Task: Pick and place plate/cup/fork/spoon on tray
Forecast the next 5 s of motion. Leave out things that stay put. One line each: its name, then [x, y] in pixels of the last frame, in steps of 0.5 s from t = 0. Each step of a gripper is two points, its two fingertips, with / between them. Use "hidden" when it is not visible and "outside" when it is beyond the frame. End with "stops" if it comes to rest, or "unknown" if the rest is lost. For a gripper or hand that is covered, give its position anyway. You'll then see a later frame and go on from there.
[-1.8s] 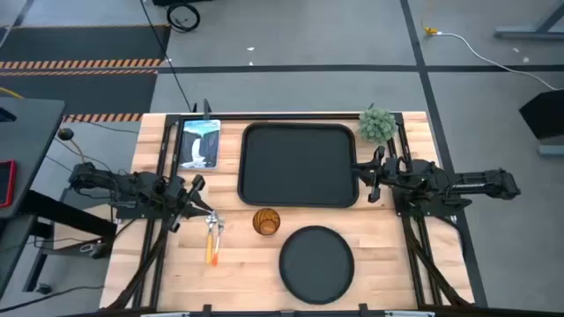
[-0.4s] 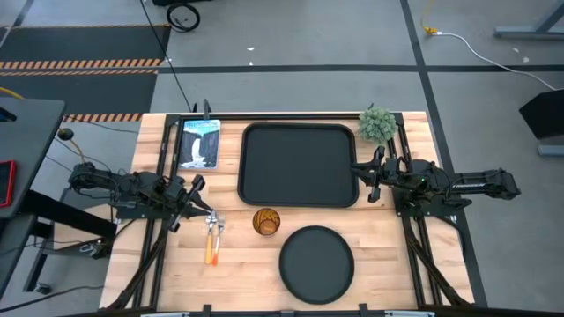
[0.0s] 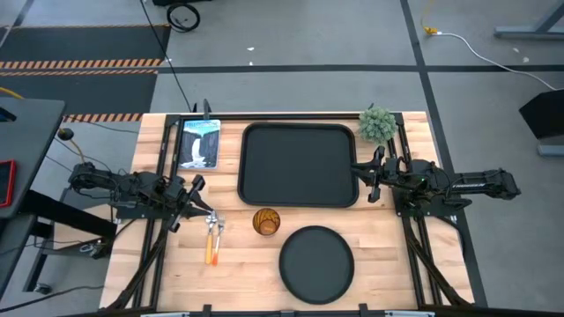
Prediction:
amber cup: [266, 222] [266, 222] [266, 222] [266, 222] [266, 222] [266, 222] [266, 222] [266, 222] [265, 221] [263, 220] [270, 208]
robot's left gripper: [212, 211]/[211, 213] [212, 209]/[211, 212] [224, 203]/[223, 206] [232, 206]/[231, 208] [246, 204]/[246, 208] [257, 202]/[258, 211] [262, 205]/[264, 215] [263, 205]/[265, 214] [263, 207]/[264, 212] [263, 209]/[264, 210] [267, 206]/[267, 207]

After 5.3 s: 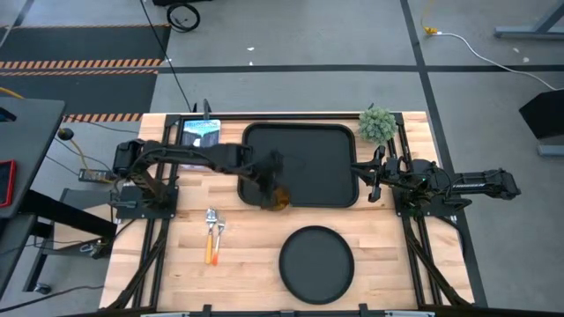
amber cup: [277, 197] [297, 169] [313, 150] [314, 138] [310, 133] [311, 133] [313, 132] [313, 132] [313, 132] [315, 132] [321, 133]
robot's left gripper: [277, 185]/[278, 185] [294, 154]/[294, 154] [312, 140]/[312, 141] [313, 125]/[313, 126] [307, 124]/[307, 125] [307, 123]/[309, 127] [307, 120]/[310, 128] [306, 118]/[309, 126] [296, 113]/[299, 121] [297, 127]/[300, 135] [309, 132]/[312, 140]

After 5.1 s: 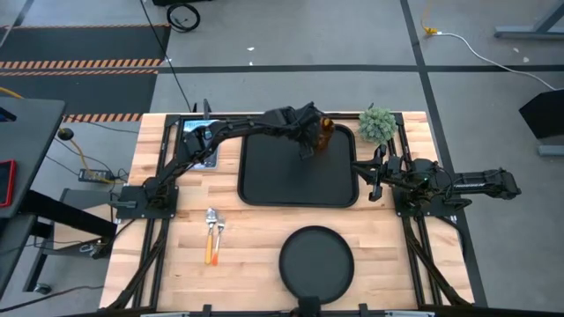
robot's left gripper: [311, 134]/[313, 142] [307, 136]/[309, 145] [309, 129]/[311, 137] [312, 124]/[315, 132] [315, 132]/[316, 140] [309, 138]/[310, 146] [318, 131]/[319, 140] [319, 133]/[320, 141] [307, 140]/[309, 148] [281, 171]/[282, 179] [284, 187]/[282, 195]

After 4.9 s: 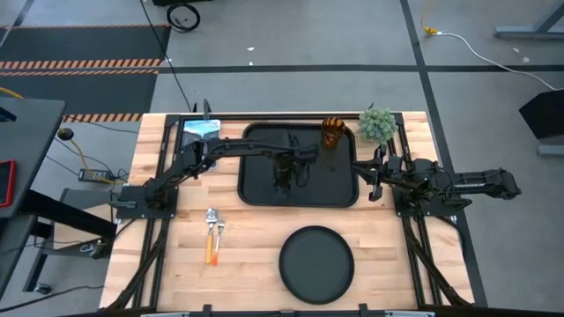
robot's left gripper: [284, 184]/[282, 192] [272, 198]/[270, 206] [268, 209]/[265, 218] [276, 218]/[273, 228] [274, 228]/[274, 238] [285, 233]/[291, 241] [287, 226]/[288, 232] [282, 231]/[282, 232] [261, 228]/[261, 228] [291, 232]/[292, 234] [287, 233]/[294, 242]

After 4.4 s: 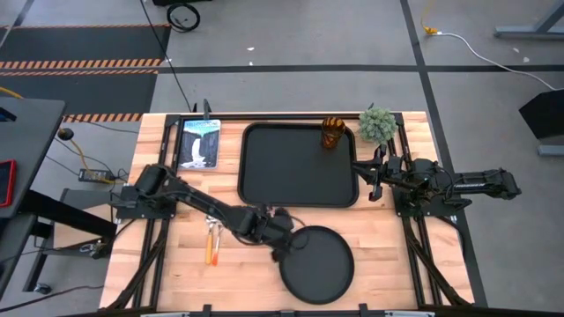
round black plate: [316, 265] [316, 265] [316, 265] [317, 247] [318, 225] [318, 183] [306, 165] [307, 168] [311, 173] stops
robot's left gripper: [284, 230]/[284, 231] [288, 231]/[295, 240] [287, 237]/[292, 243] [291, 235]/[291, 235] [291, 215]/[291, 215] [289, 167]/[289, 168] [278, 150]/[278, 151] [280, 154]/[280, 154] [284, 157]/[287, 158] [272, 158]/[277, 163] [288, 155]/[290, 162]

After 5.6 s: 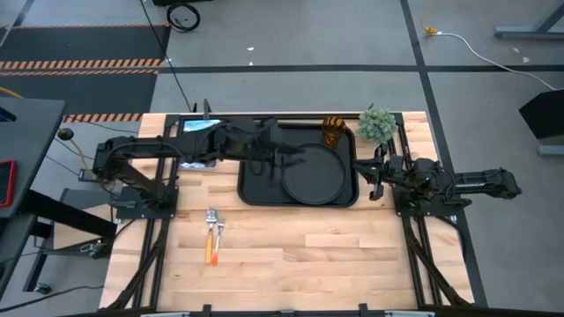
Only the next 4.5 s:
robot's left gripper: [304, 150]/[305, 159] [286, 140]/[290, 148] [261, 130]/[265, 138] [244, 133]/[248, 140] [255, 133]/[259, 139] [249, 140]/[253, 145] [249, 144]/[253, 151] [250, 140]/[254, 147] [246, 141]/[250, 148] [234, 146]/[238, 153]

